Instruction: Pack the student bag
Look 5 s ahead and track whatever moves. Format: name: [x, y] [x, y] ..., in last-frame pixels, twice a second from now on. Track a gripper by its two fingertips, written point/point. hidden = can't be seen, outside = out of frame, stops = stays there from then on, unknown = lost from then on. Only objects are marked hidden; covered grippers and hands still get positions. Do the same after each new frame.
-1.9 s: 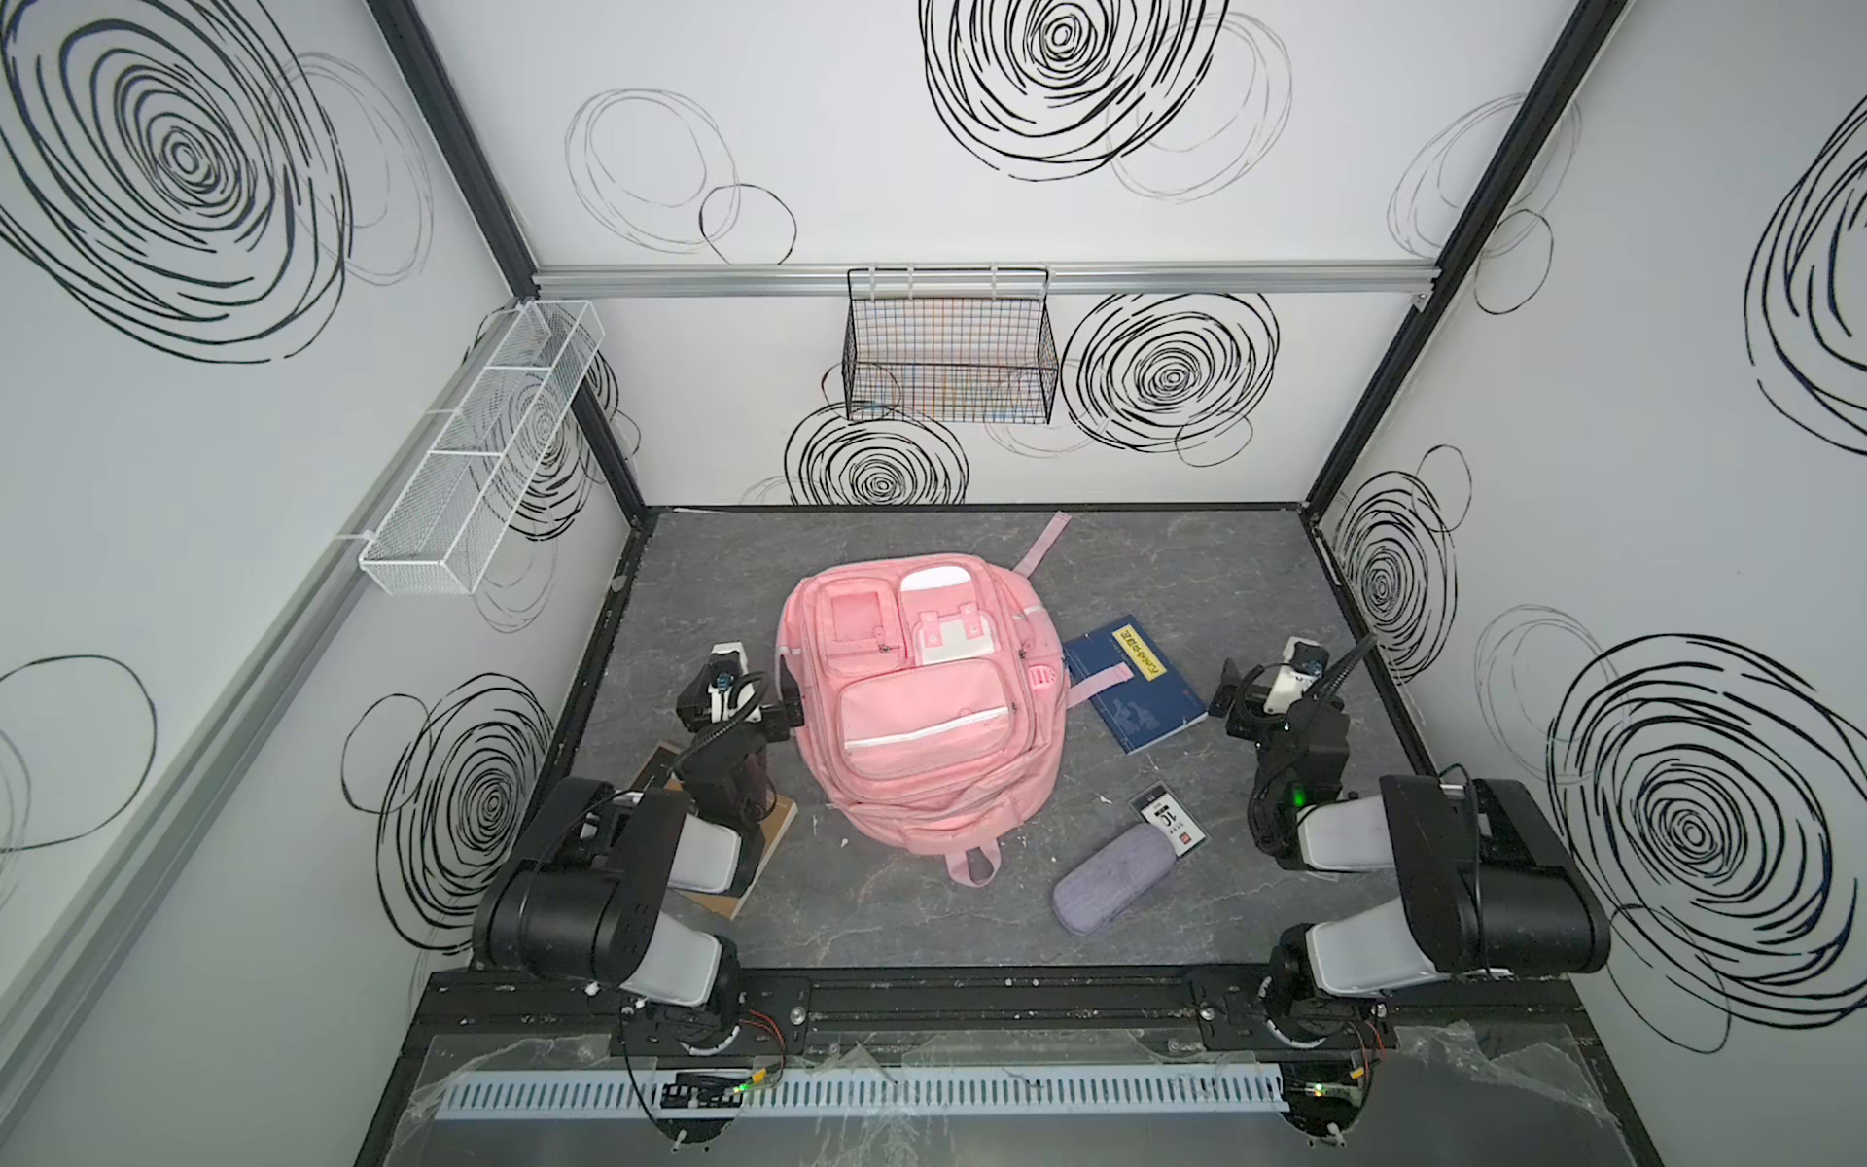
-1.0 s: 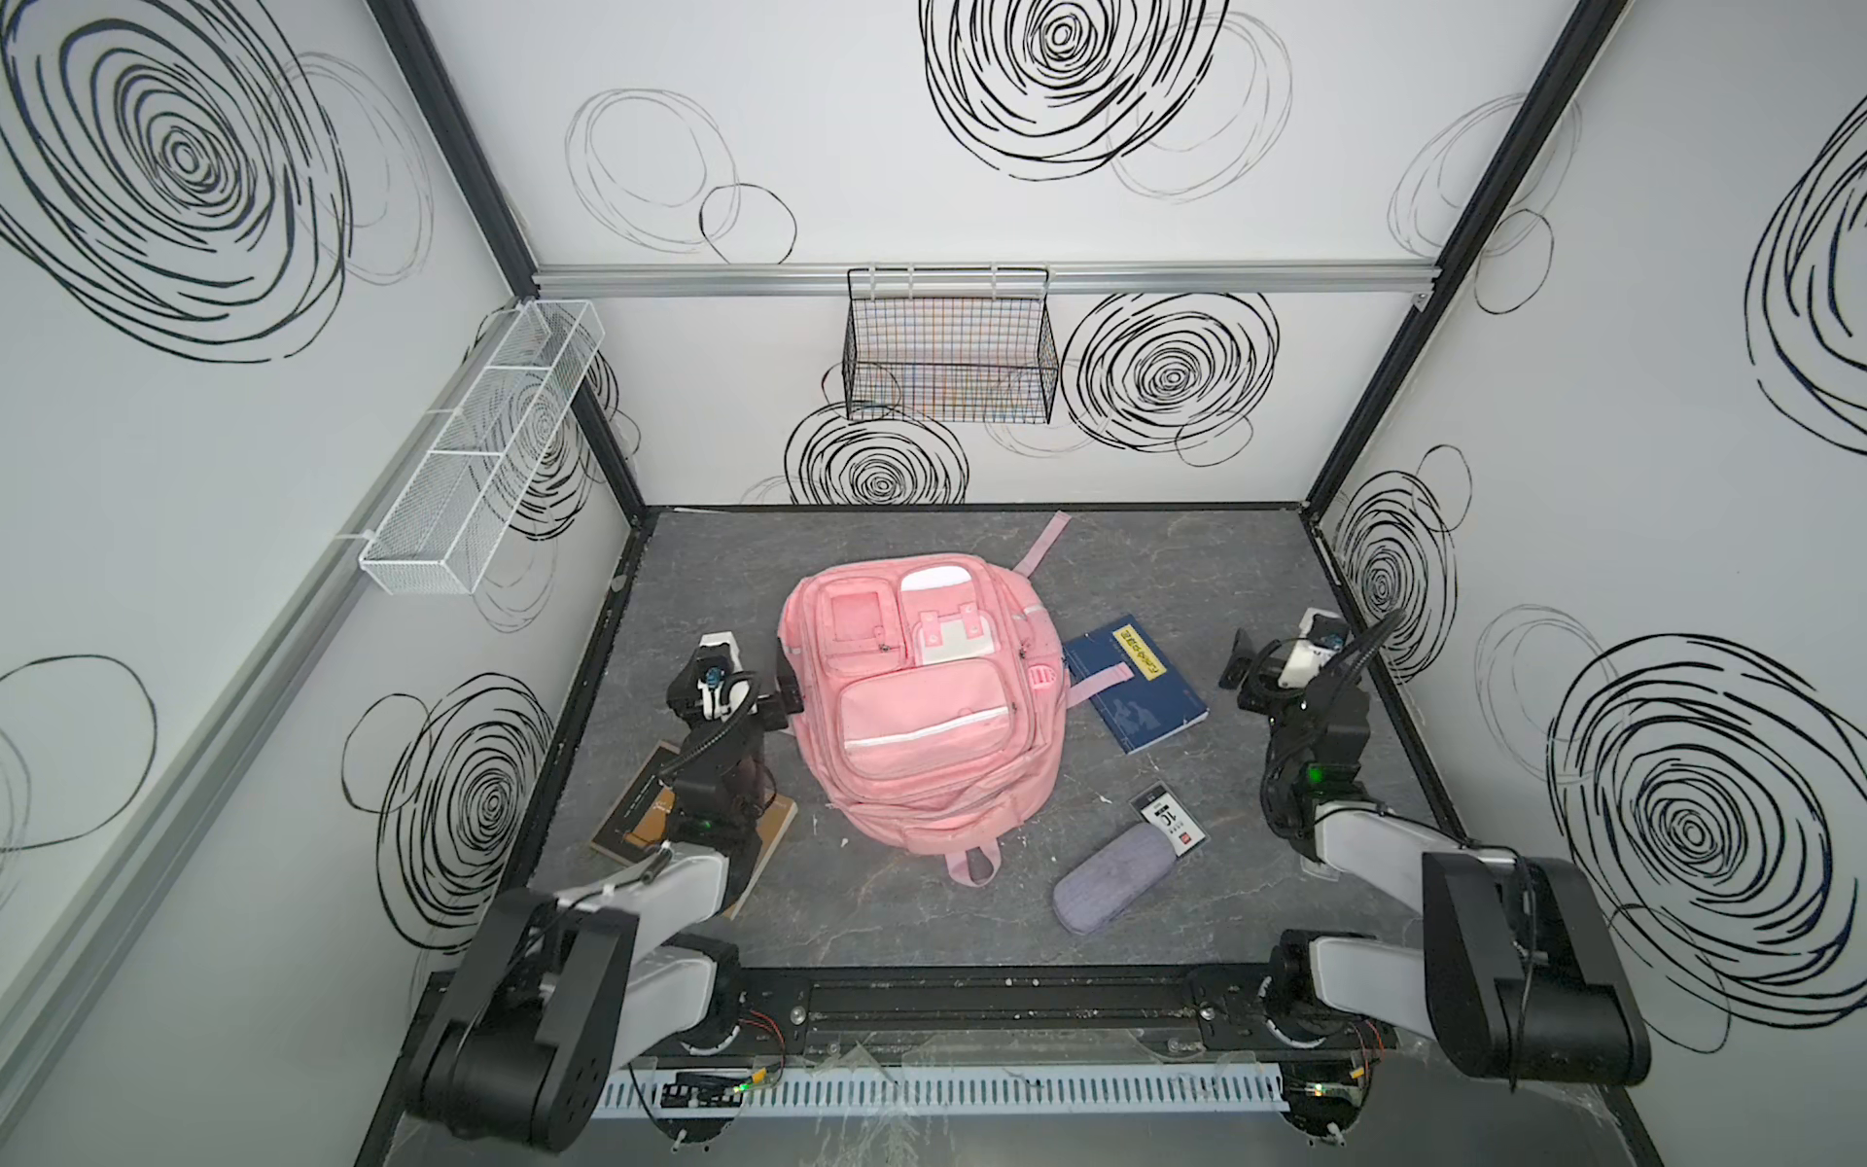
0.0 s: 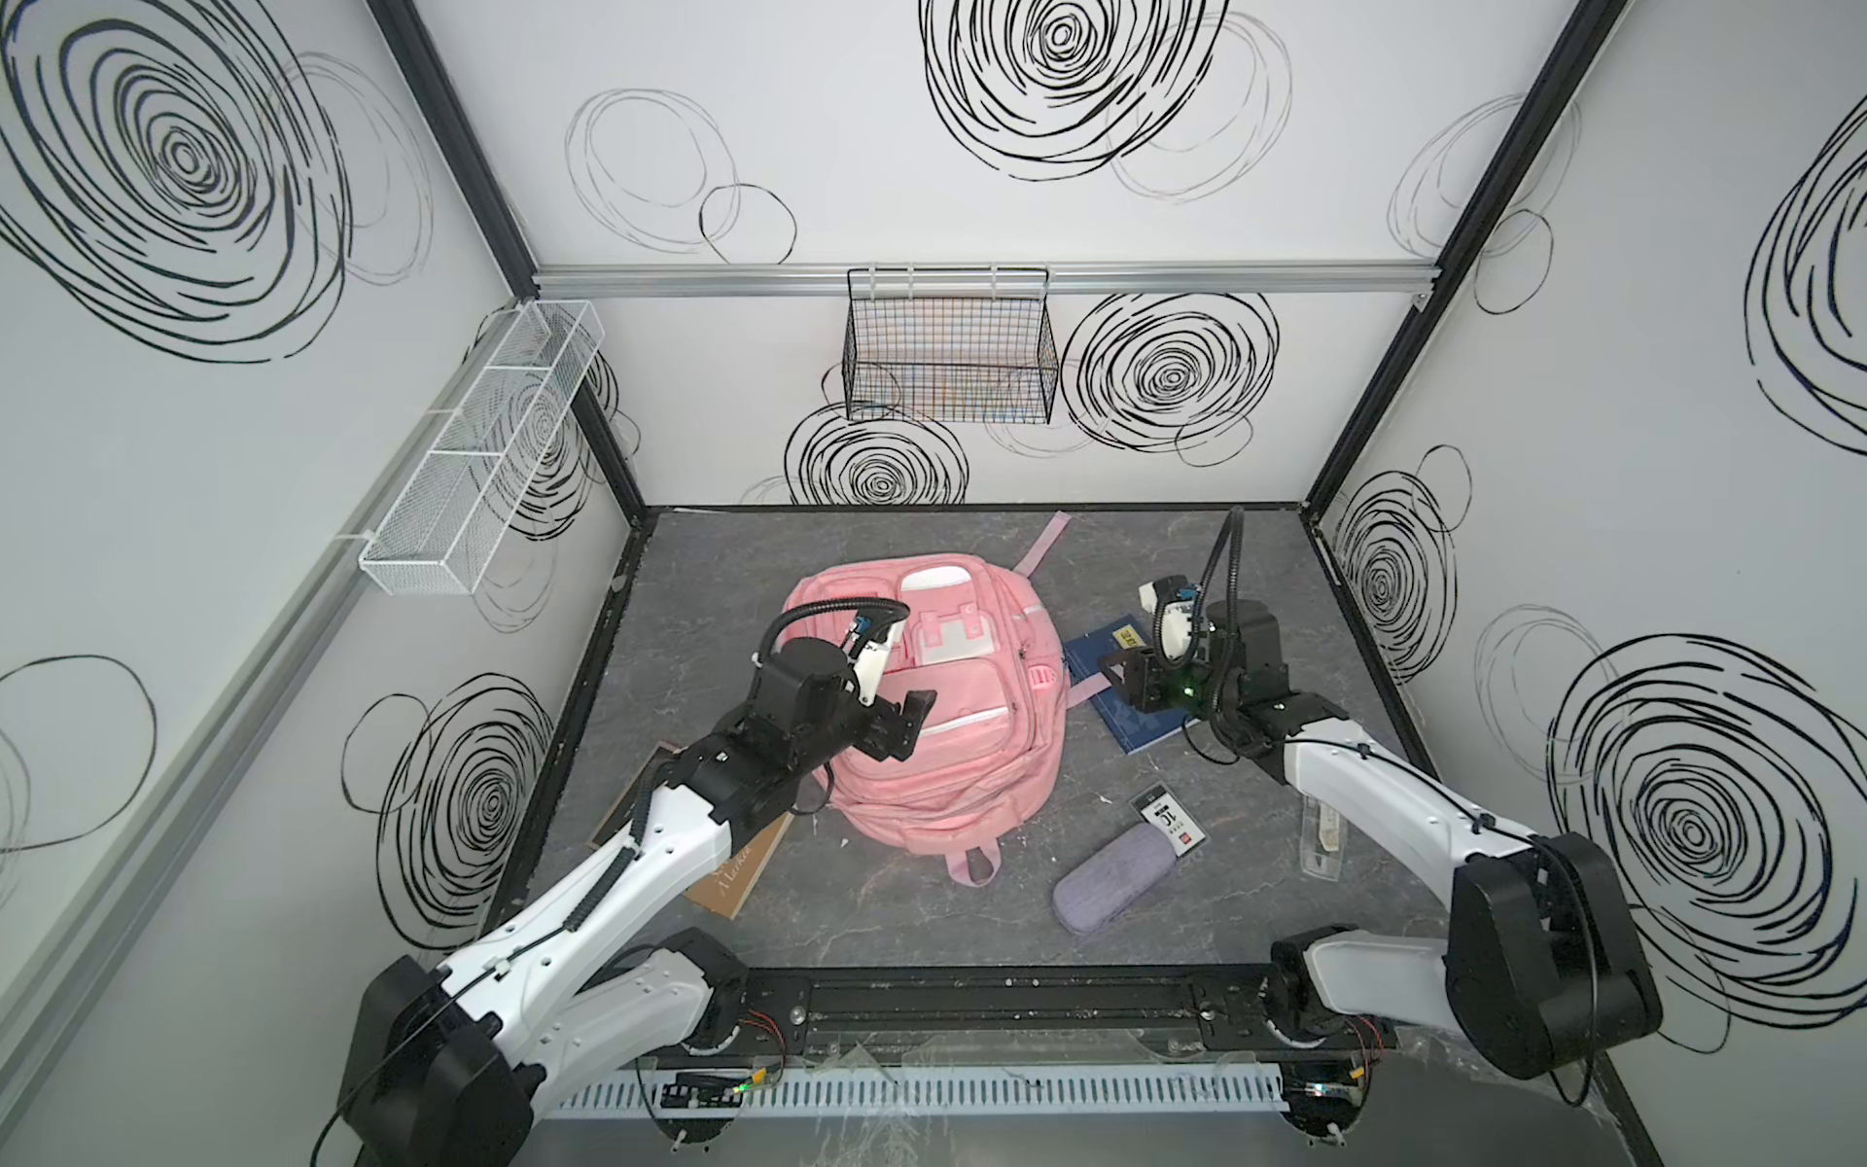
robot's left gripper: [880, 669]/[937, 700] [959, 735]/[993, 794] [971, 738]/[1004, 799] [968, 749]/[999, 807] [970, 760]/[990, 796] [974, 759]/[976, 763] [946, 735]/[948, 737] stops
robot's right gripper: [1094, 663]/[1113, 659] [1087, 665]/[1111, 659] [1101, 678]/[1130, 670] [1098, 685]/[1126, 679] [1081, 675]/[1108, 674] [1083, 675]/[1109, 675] [1078, 651]/[1096, 645] [1046, 674]/[1063, 660] [1052, 668]/[1067, 653] [1039, 651]/[1049, 638] [1032, 656]/[1036, 649]

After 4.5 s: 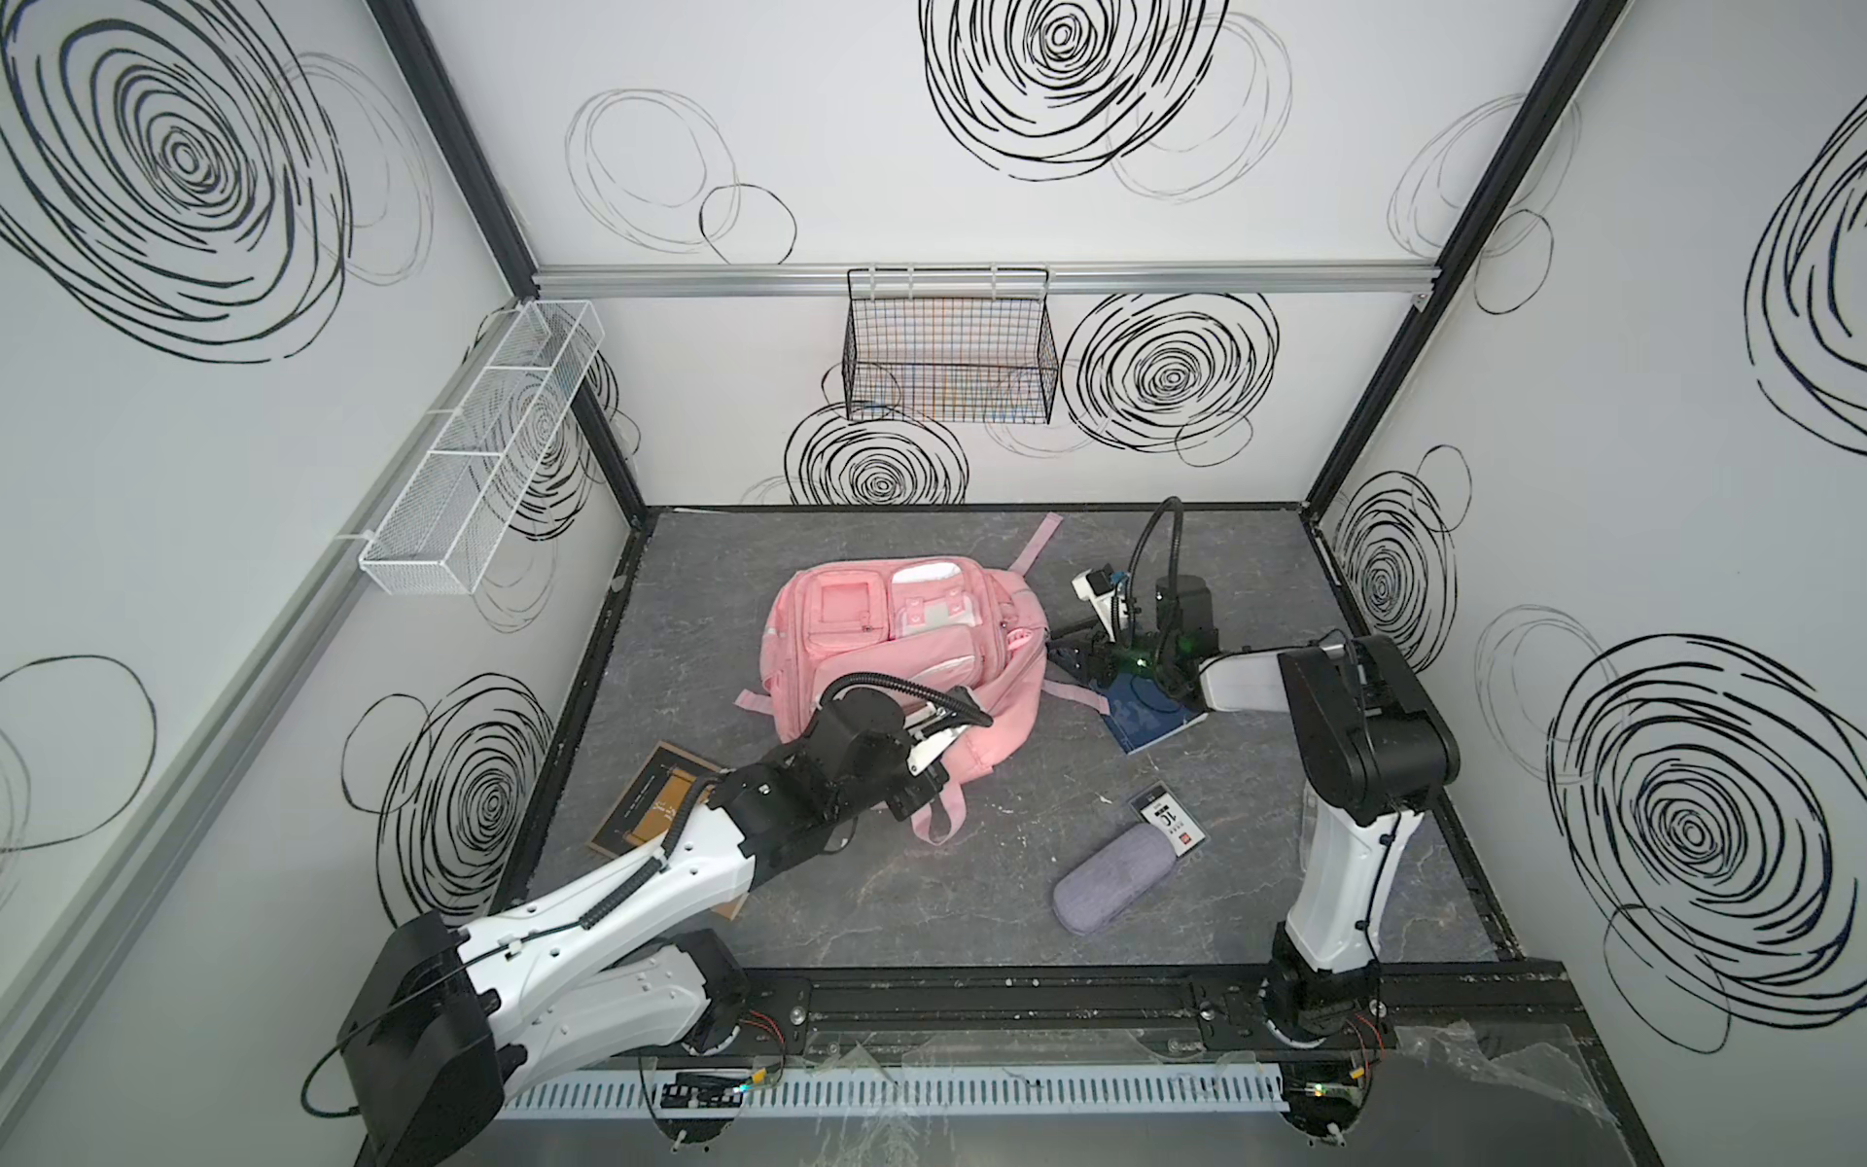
robot's right gripper: [1039, 651]/[1049, 638] [1032, 656]/[1036, 649] [1042, 659]/[1044, 656] [1054, 663]/[1058, 661] [1055, 663]/[1060, 661] [1042, 679]/[1046, 678] [1046, 697]/[1047, 696] [1046, 694]/[1050, 692] [1052, 701]/[1061, 699] [1048, 688]/[1056, 685] [1047, 682]/[1054, 678]

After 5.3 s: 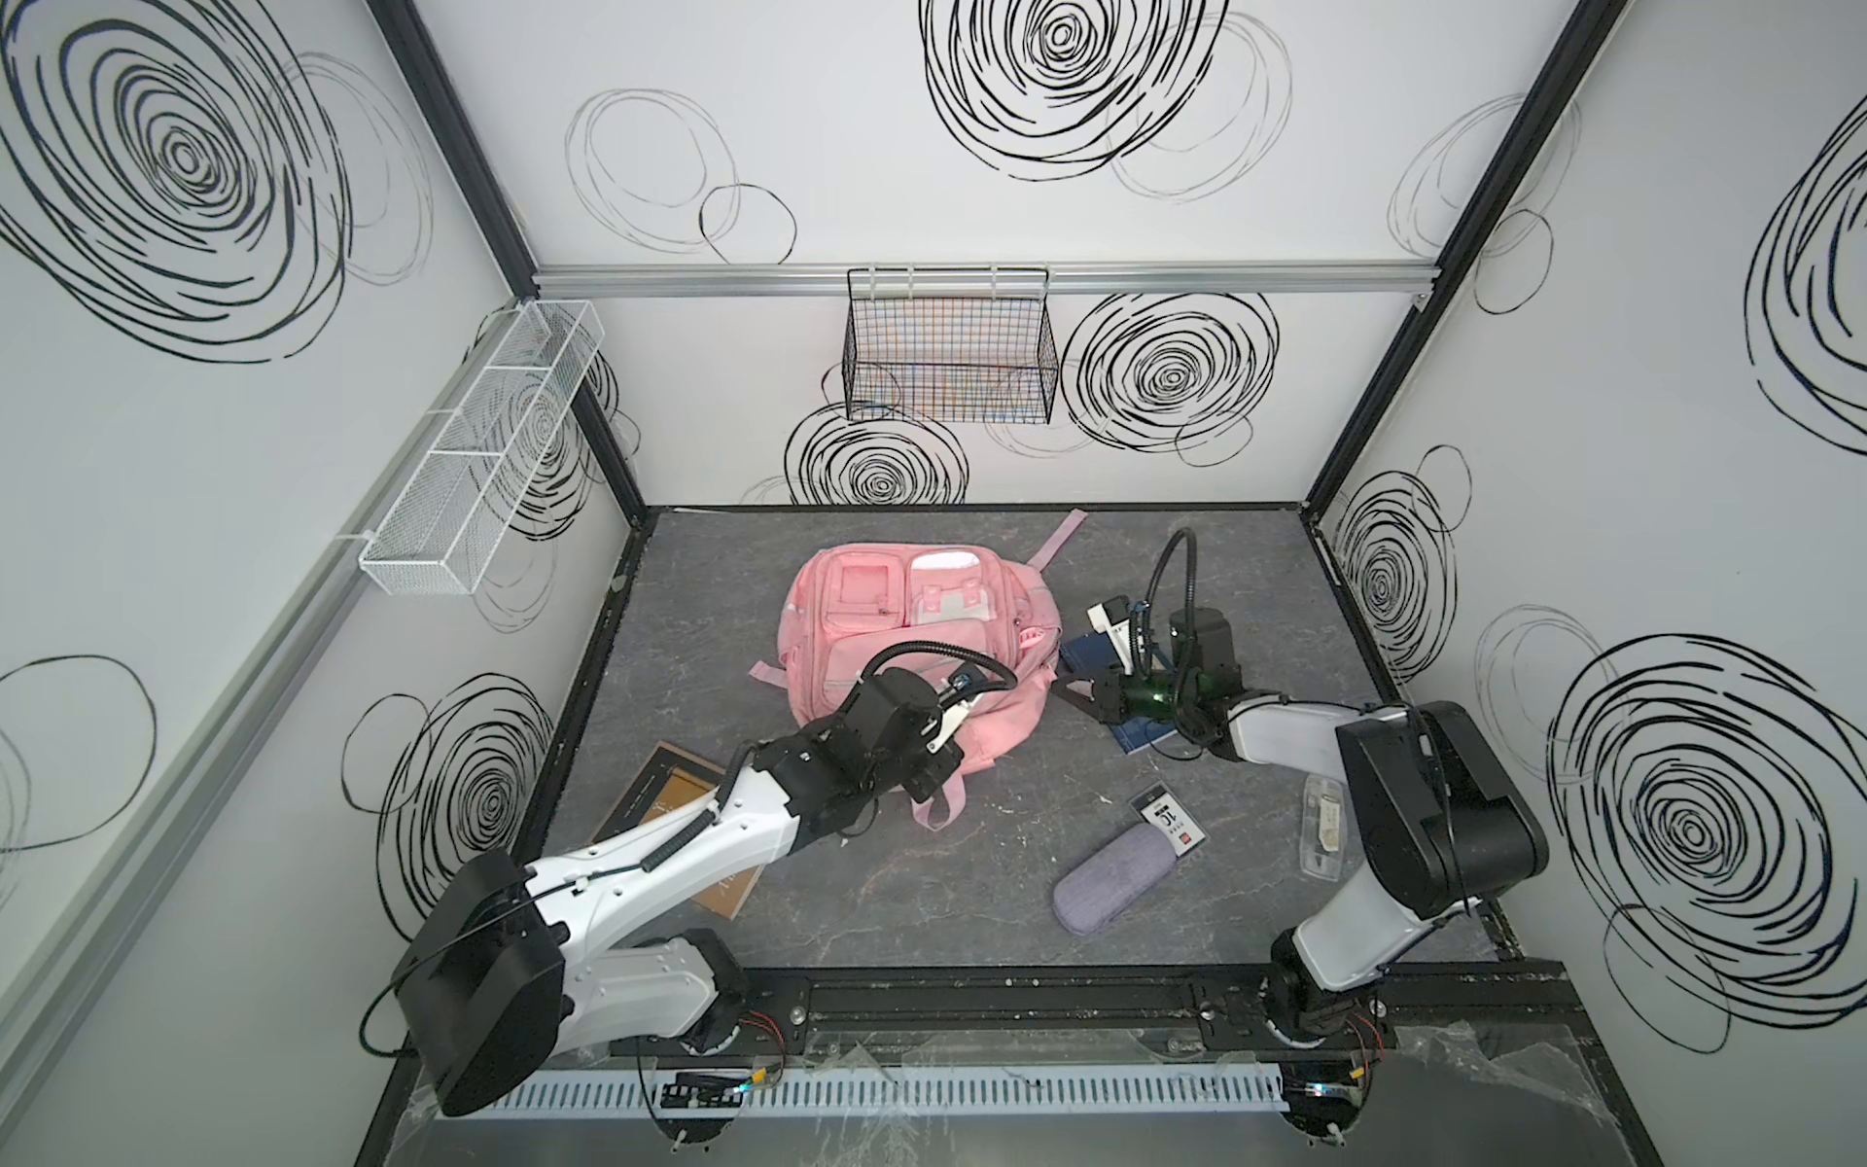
robot's left gripper: [950, 724]/[952, 726] [952, 724]/[953, 727] [953, 727]/[955, 729] [944, 703]/[983, 744] [985, 622]/[1021, 647] [1009, 666]/[1035, 679] [1025, 684]/[1045, 693] [1032, 679]/[1034, 680] [1025, 660]/[1025, 660] [1010, 647]/[1011, 647] [971, 636]/[997, 640]
robot's right gripper: [1051, 688]/[1053, 687] [1051, 685]/[1052, 685] [1028, 703]/[1028, 703] [1019, 720]/[1019, 720] [1030, 716]/[1030, 715] [1038, 721]/[1038, 721] [1039, 723]/[1040, 722] [1042, 719]/[1042, 719] [1032, 722]/[1032, 722] [995, 752]/[995, 752] [1006, 750]/[1006, 750]

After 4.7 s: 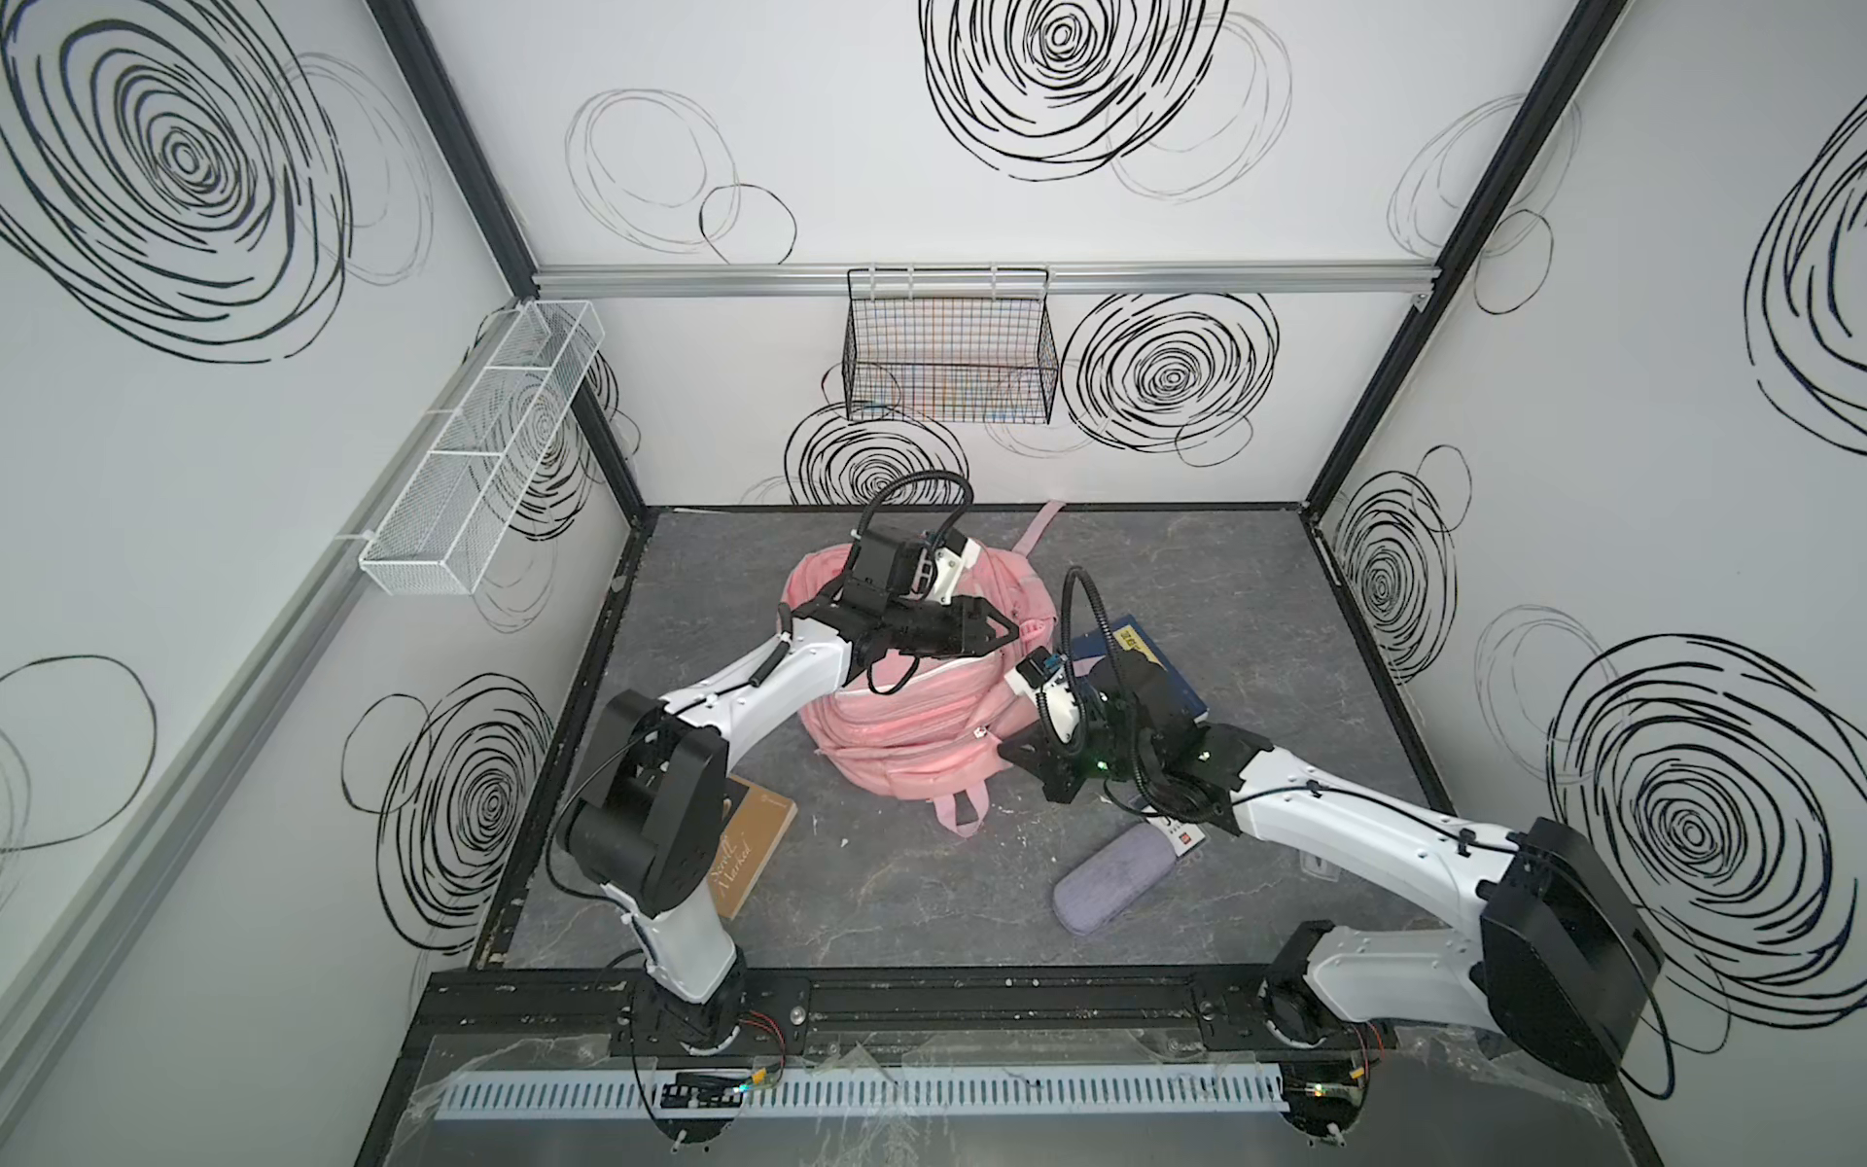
robot's left gripper: [996, 635]/[1018, 633] [962, 682]/[988, 687] [990, 728]/[1011, 733] [1000, 728]/[1022, 731] [1012, 719]/[1013, 719] [1014, 668]/[1015, 668] [1014, 645]/[1014, 644] [964, 645]/[987, 645] [968, 737]/[994, 746] [967, 742]/[985, 750] [977, 734]/[982, 735]
robot's right gripper: [999, 751]/[999, 751] [1010, 751]/[1010, 750] [1017, 762]/[1017, 761] [1018, 764]/[1019, 764] [1021, 761]/[1021, 761] [1009, 751]/[1010, 751] [956, 772]/[956, 772] [965, 775]/[965, 775] stops

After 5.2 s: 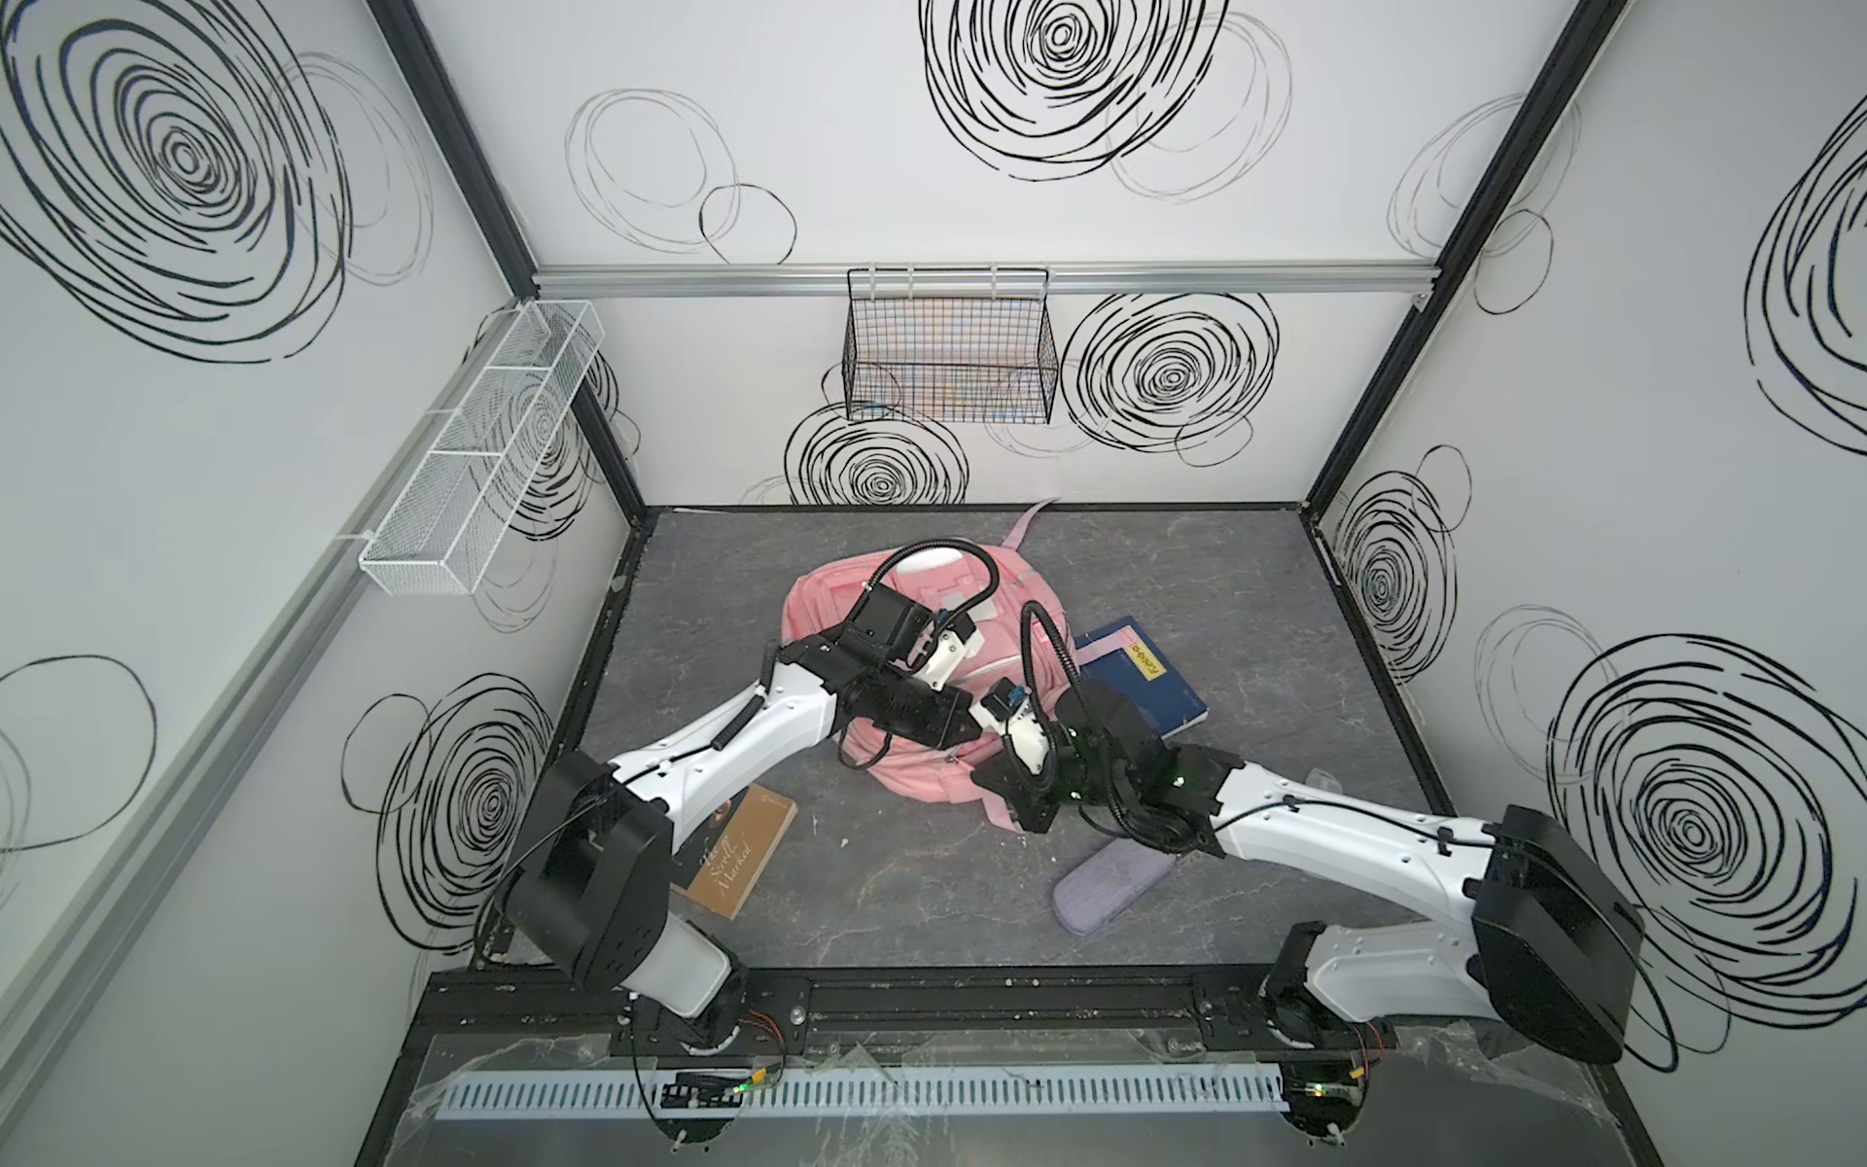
pink backpack: [925, 668] [925, 662] [929, 656] [935, 654] [943, 657] [947, 656] [951, 651] [940, 650] [921, 653] [913, 652] [889, 652]
robot's left gripper: [979, 732]/[980, 733] [976, 704]/[977, 704] [961, 666]/[963, 665] [961, 647]/[962, 646] [962, 636]/[962, 636] [971, 610]/[972, 610] [982, 578]/[982, 578] [982, 566]/[982, 565] [984, 562]/[985, 562] [984, 561]/[985, 561] [972, 598]/[973, 598]
robot's right gripper: [971, 780]/[971, 779] [965, 769]/[965, 768] [923, 746]/[923, 745] [939, 751]/[939, 751] [925, 763]/[926, 763] [897, 760]/[897, 759] [888, 748]/[889, 748] [883, 761]/[883, 761] [857, 786]/[857, 785] [843, 815]/[857, 786] [909, 825]/[926, 793]

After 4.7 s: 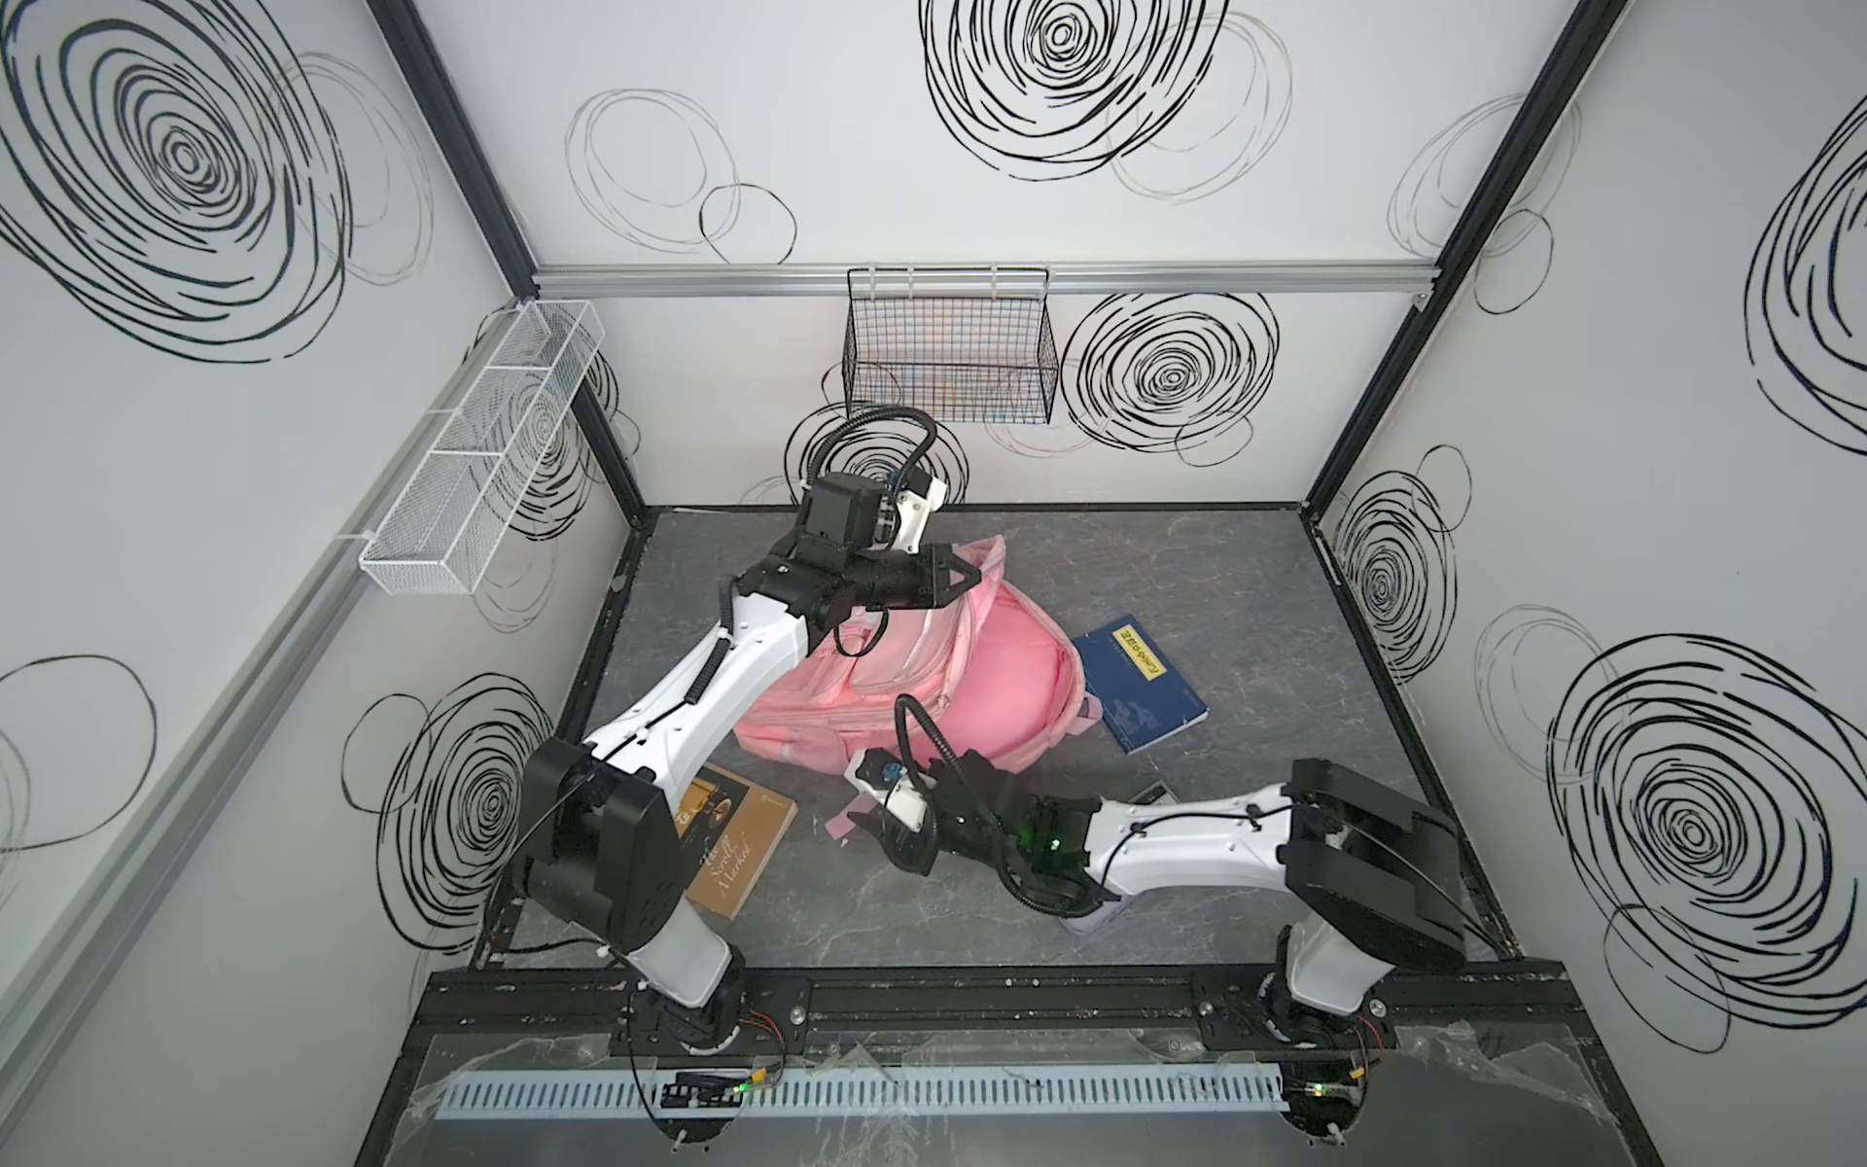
pink backpack: [913, 654] [872, 651] [848, 653] stops
blue book with yellow label: [1132, 683] [1132, 683] [1132, 683] [1132, 683] [1126, 684] [1116, 686] [1111, 689] [1106, 690] [1104, 688] [1109, 664] [1086, 634]
robot's left gripper: [977, 577]/[978, 577] [961, 607]/[962, 607] [944, 645]/[945, 646] [981, 637]/[1006, 653] [1059, 690]/[1090, 697] [1054, 725]/[1084, 727] [1052, 717]/[1081, 719] [1061, 706]/[1087, 706] [1063, 706]/[1088, 706] [1045, 690]/[1070, 688] [971, 585]/[997, 586]
robot's right gripper: [850, 819]/[866, 785] [965, 767]/[987, 742] [1107, 661]/[1142, 659] [1172, 643]/[1207, 654] [1157, 677]/[1191, 691] [1135, 716]/[1163, 726] [1163, 692]/[1196, 709] [1116, 686]/[1141, 699] [1112, 684]/[1122, 693] [1127, 677]/[1129, 679] [1105, 642]/[1107, 642]

